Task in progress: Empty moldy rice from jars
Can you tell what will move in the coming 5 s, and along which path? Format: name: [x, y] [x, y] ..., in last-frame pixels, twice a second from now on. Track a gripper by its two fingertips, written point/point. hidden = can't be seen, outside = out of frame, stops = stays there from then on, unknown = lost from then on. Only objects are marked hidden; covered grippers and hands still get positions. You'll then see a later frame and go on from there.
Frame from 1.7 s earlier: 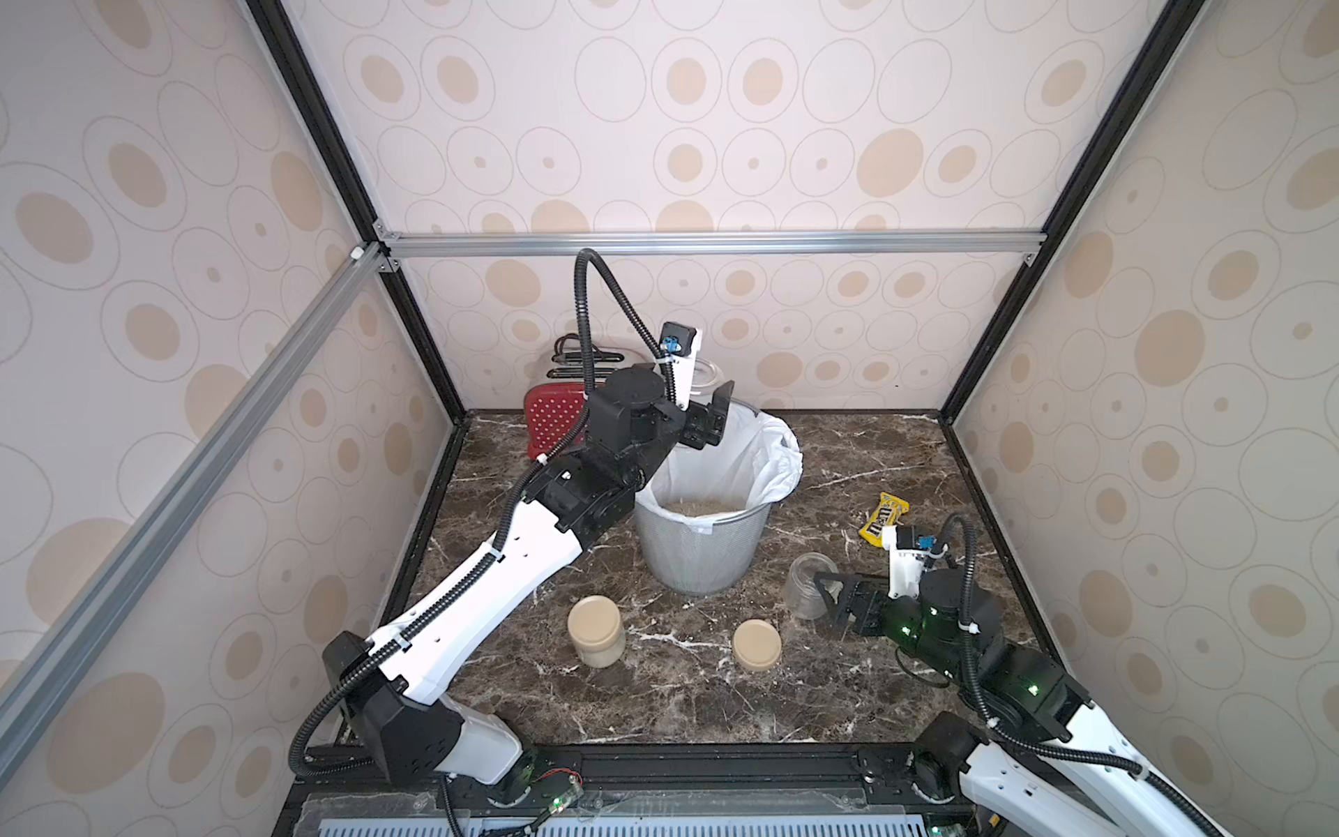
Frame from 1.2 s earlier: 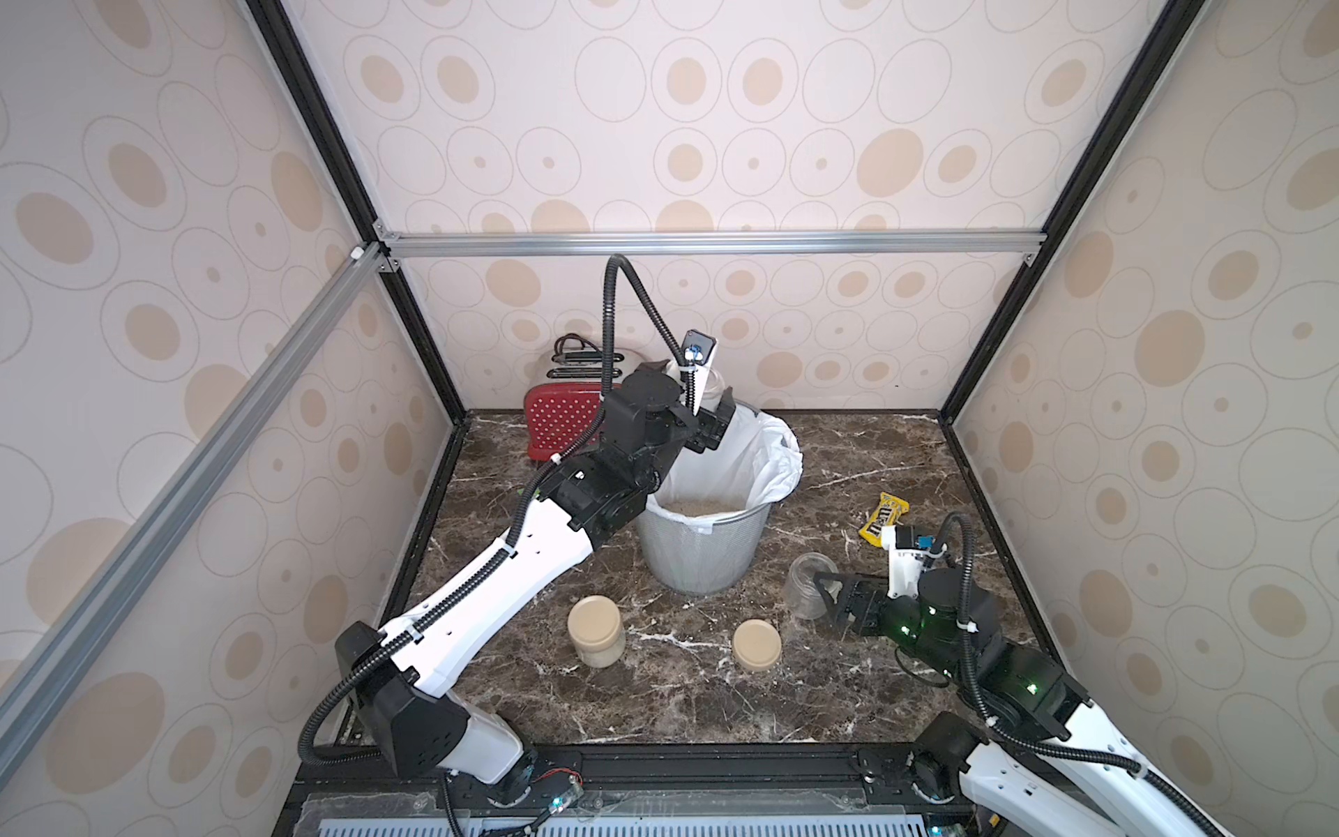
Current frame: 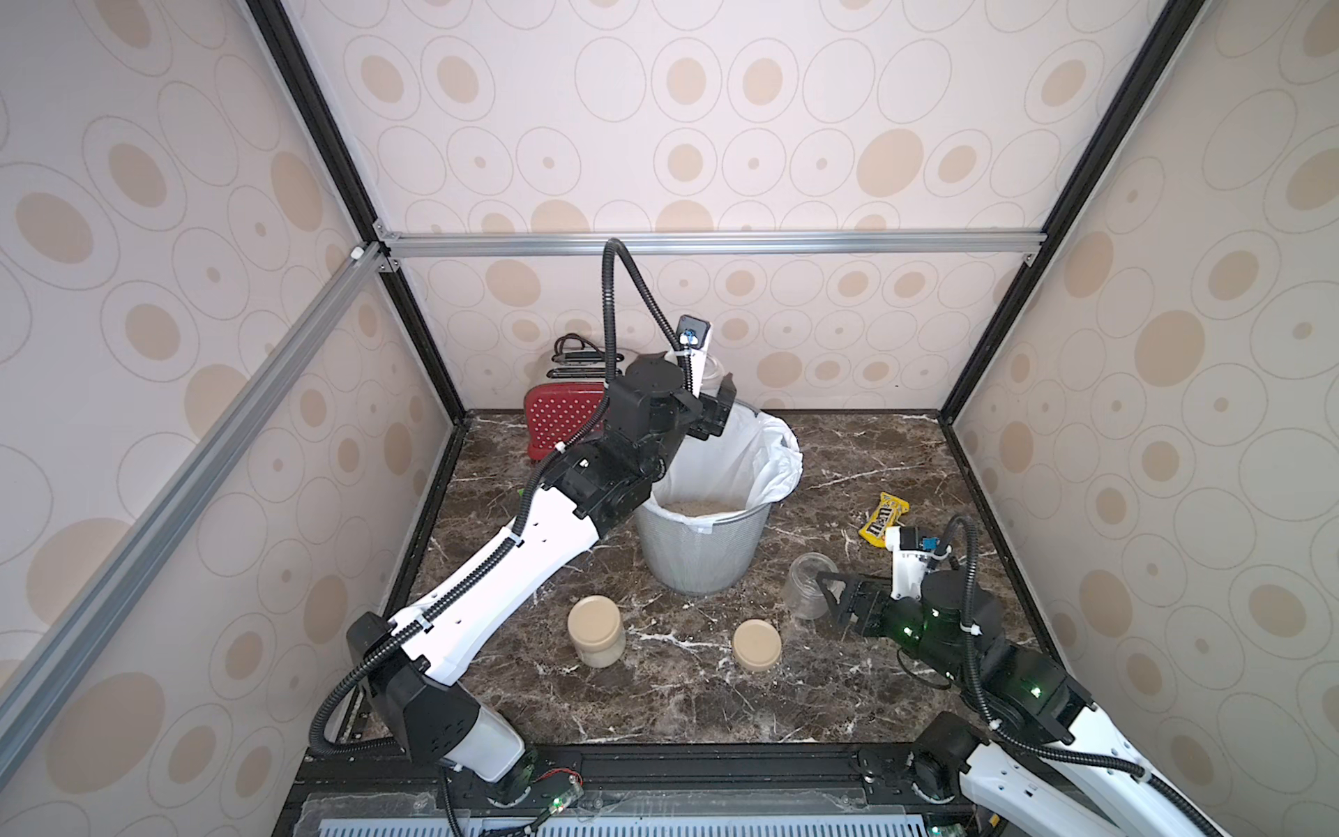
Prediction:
robot's left gripper: [672, 356]/[729, 377] [663, 360]/[720, 377] [667, 366]/[723, 376] [663, 372]/[716, 364] [666, 368]/[711, 348] [676, 365]/[708, 336] [685, 370]/[707, 337] [683, 367]/[700, 332] [623, 376]/[646, 334] [571, 392]/[611, 355] [520, 419]/[571, 385]
robot's right gripper: [822, 576]/[860, 579] [822, 576]/[860, 579] [820, 575]/[859, 578] [809, 548]/[842, 544] [751, 487]/[779, 475] [716, 440]/[735, 424] [704, 409]/[713, 400] [693, 399]/[696, 395] [692, 402]/[695, 400] [691, 411]/[693, 410] [697, 386]/[699, 385]

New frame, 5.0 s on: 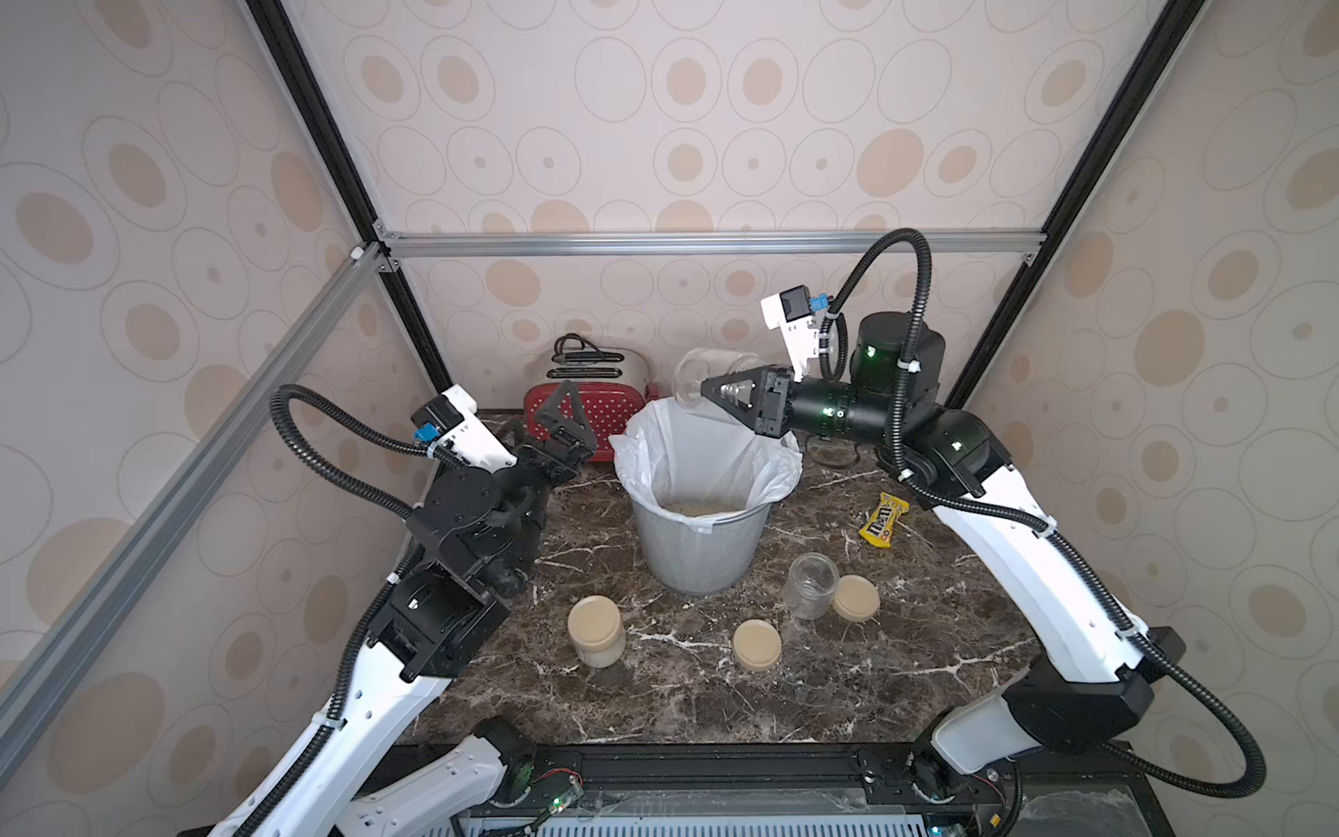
empty clear glass jar: [718, 383] [715, 467] [713, 552] [711, 636] [710, 651] [710, 666] stops
robot's left gripper: [520, 419]/[571, 385] [519, 431]/[574, 399] [522, 436]/[577, 404] [517, 449]/[571, 417] [510, 455]/[564, 423] [510, 456]/[564, 423] [511, 457]/[564, 424] [511, 457]/[564, 425] [511, 458]/[564, 425] [505, 464]/[558, 430] [500, 465]/[553, 431]
robot's right gripper: [696, 386]/[699, 385] [720, 498]/[723, 497] [714, 592]/[718, 589] [685, 655]/[688, 649] [688, 686]/[690, 680] [693, 705]/[694, 700] [697, 708]/[699, 703] [701, 708]/[707, 693] [701, 700]/[712, 675] [681, 683]/[694, 648] [642, 663]/[663, 620]

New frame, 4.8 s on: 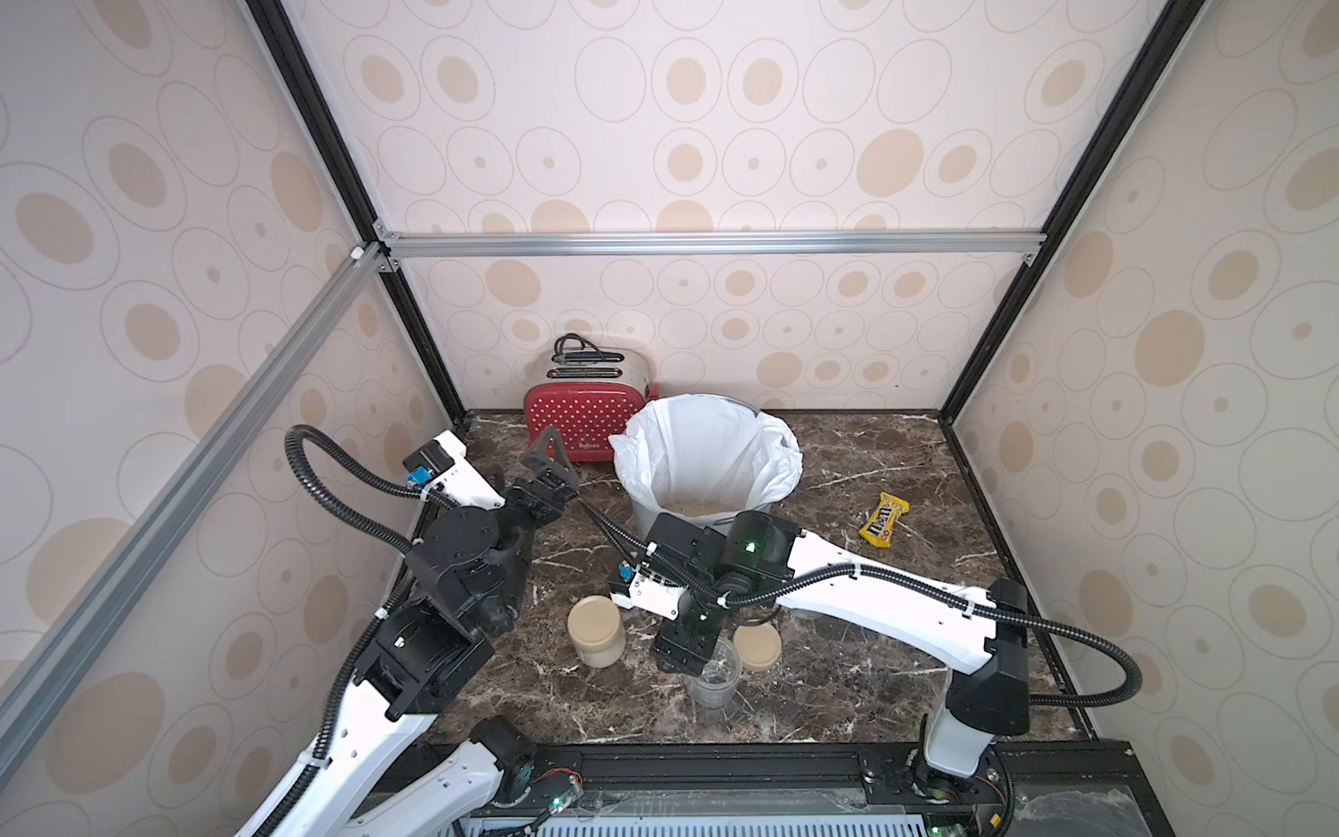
glass jar of rice: [598, 634] [598, 634] [598, 634] [598, 634] [598, 634] [598, 634] [598, 634] [598, 632] [598, 628] [630, 625] [661, 622]
beige jar lid: [594, 621] [594, 621] [594, 621] [594, 621] [594, 621] [594, 621] [594, 621] [594, 619] [594, 615] [629, 610] [665, 606]
robot's right gripper: [658, 671]/[676, 629] [620, 655]/[648, 603] [596, 643]/[627, 591] [582, 639]/[613, 588] [578, 645]/[609, 596] [576, 649]/[608, 600] [577, 653]/[608, 607] [577, 650]/[605, 608] [578, 647]/[607, 606] [587, 639]/[617, 596] [639, 643]/[671, 598]

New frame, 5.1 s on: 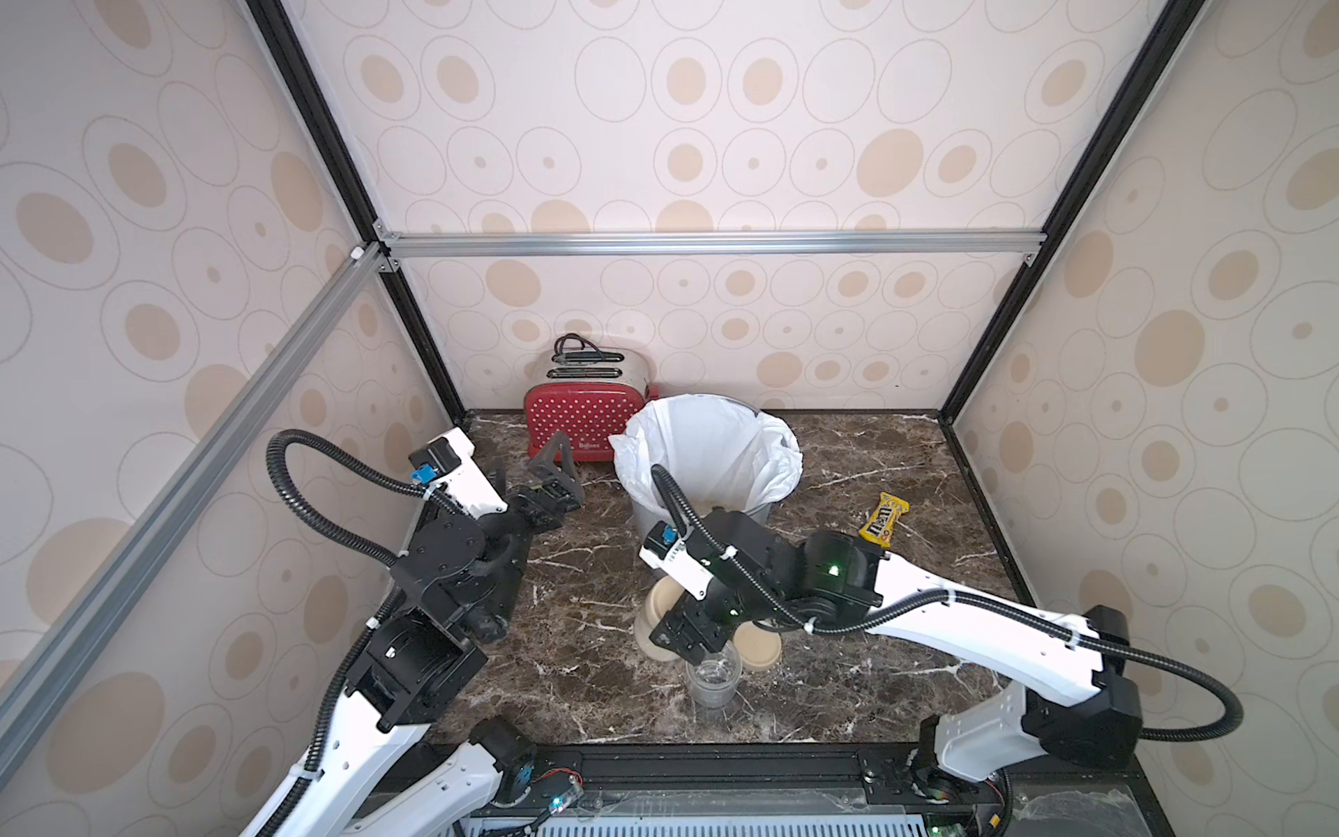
glass jar of rice: [667, 621] [702, 606] [729, 594] [723, 592] [718, 590] [716, 579] [715, 573] [711, 562] stops
beige jar lid: [672, 605] [715, 587] [748, 573] [743, 570] [739, 567] [739, 556] [738, 549] [734, 537] stops
robot's left gripper: [505, 459]/[565, 436] [566, 452]/[633, 469] [653, 522]/[693, 581] [690, 576]/[717, 643] [705, 567]/[733, 634] [712, 564]/[737, 620] [712, 557]/[740, 613] [701, 544]/[736, 596] stops
robot's right gripper: [648, 637]/[681, 592] [700, 611]/[737, 578] [720, 599]/[754, 572] [716, 604]/[745, 577] [713, 593]/[732, 571] [712, 579]/[730, 562] [712, 576]/[734, 557] [736, 557]/[760, 531] [715, 539]/[742, 518] [712, 536]/[735, 517] [706, 542]/[729, 522]

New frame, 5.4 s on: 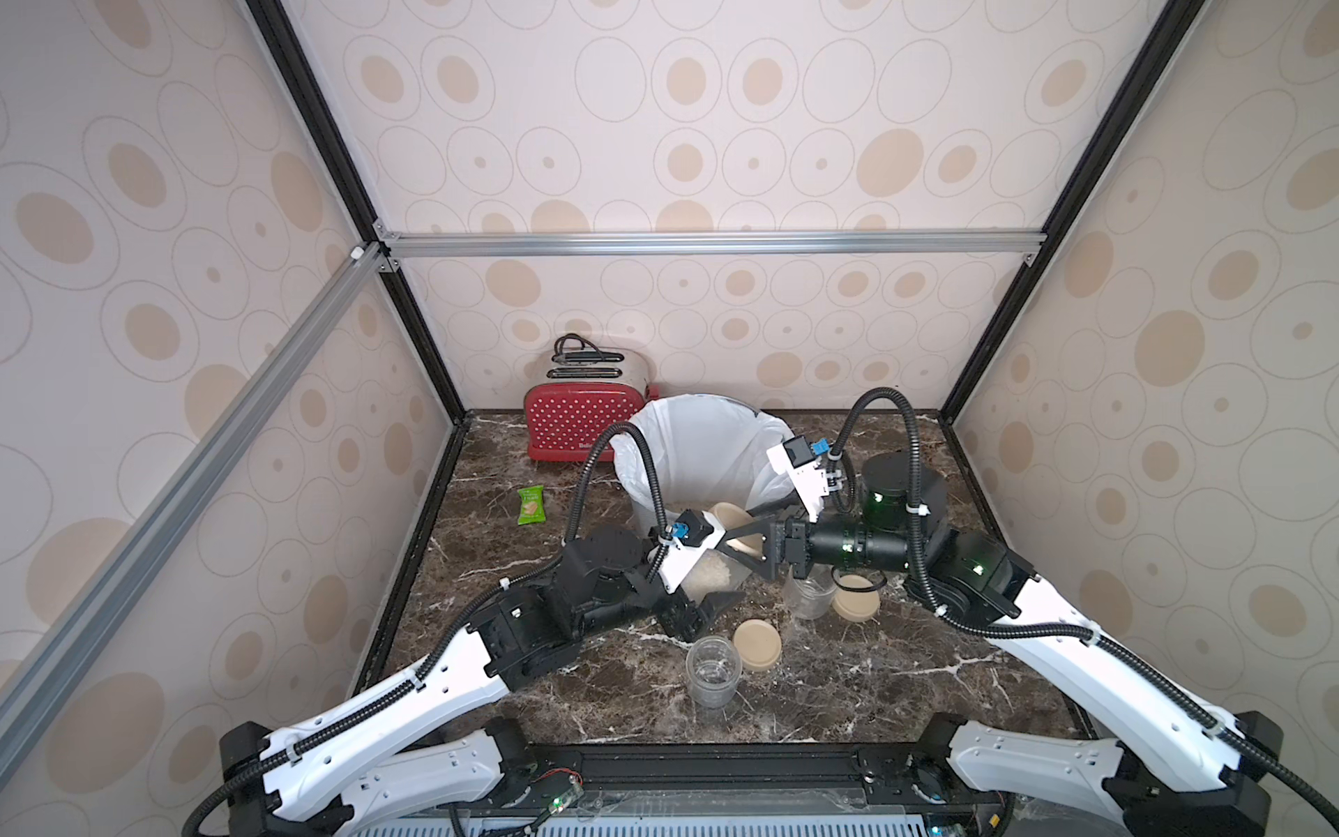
beige jar lid: [734, 529] [755, 504] [753, 516] [754, 522] [753, 517] [736, 508] [724, 500] [724, 500] [726, 500] [729, 501] [743, 507]
robot's left gripper: [709, 546]/[743, 597] [753, 530]/[770, 590] [763, 540]/[767, 610] [757, 537]/[769, 603] [745, 539]/[765, 598] [720, 531]/[748, 589] [696, 509]/[731, 564] [694, 510]/[730, 563] [695, 510]/[731, 563] [696, 511]/[732, 565] [730, 528]/[753, 591]
robot's right gripper: [712, 541]/[734, 521] [735, 537]/[734, 482] [749, 565]/[719, 492] [737, 560]/[711, 483] [728, 546]/[716, 472] [730, 486]/[751, 436] [716, 499]/[748, 475] [709, 501]/[740, 478] [705, 518]/[733, 494] [704, 520]/[728, 497] [729, 550]/[730, 491]

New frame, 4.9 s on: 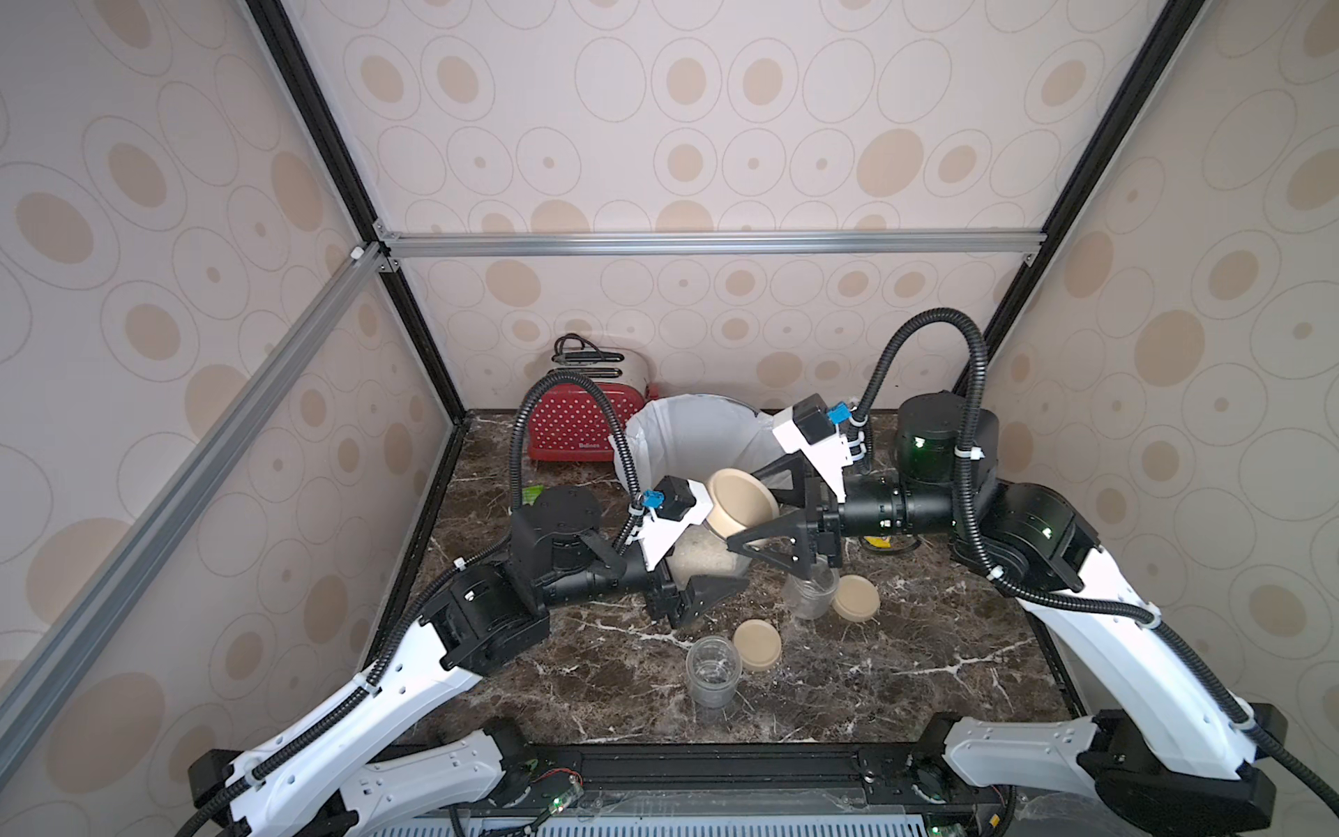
glass jar of rice: [716, 538] [728, 555] [724, 549] [719, 549] [711, 554] [651, 543] [590, 550] [592, 546] [594, 548] [611, 546] [621, 542]
beige jar lid: [741, 504] [753, 517] [746, 511] [741, 497] [751, 480] [755, 470] [705, 515] [642, 603] [619, 638] hidden hidden
robot's left gripper: [720, 522]/[747, 583] [752, 532]/[764, 602] [751, 530]/[763, 601] [732, 526]/[751, 594] [722, 539]/[745, 600] [663, 517]/[693, 589] [605, 509]/[642, 589] [607, 509]/[644, 588] [611, 511]/[646, 591] [625, 512]/[659, 590] [635, 509]/[669, 586]
robot's right gripper: [721, 540]/[730, 490] [746, 565]/[727, 491] [744, 564]/[725, 489] [732, 546]/[718, 473] [737, 530]/[730, 453] [740, 506]/[753, 437] [691, 548]/[706, 495] [632, 633]/[650, 586] [607, 665]/[631, 623] stops

